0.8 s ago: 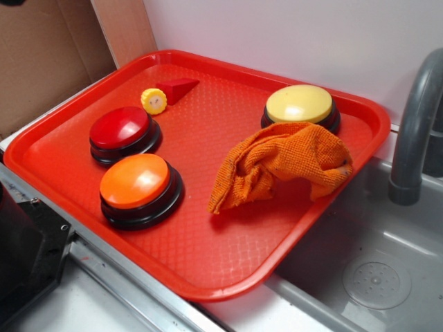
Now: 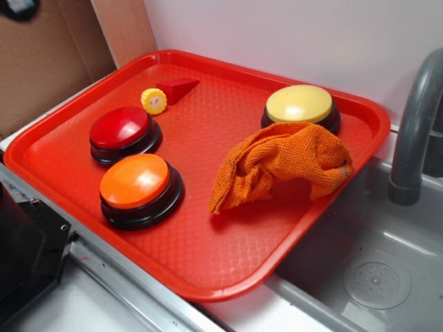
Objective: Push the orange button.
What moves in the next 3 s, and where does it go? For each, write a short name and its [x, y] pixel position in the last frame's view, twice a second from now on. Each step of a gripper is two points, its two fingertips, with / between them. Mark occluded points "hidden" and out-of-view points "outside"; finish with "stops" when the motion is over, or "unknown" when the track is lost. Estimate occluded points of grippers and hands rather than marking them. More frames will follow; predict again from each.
robot's right gripper: outside/[29, 29] [60, 82]/[82, 111] [76, 100]/[101, 130] [89, 144]/[111, 175] [111, 173]/[130, 206] [103, 129]/[124, 159] [84, 106]/[103, 134]

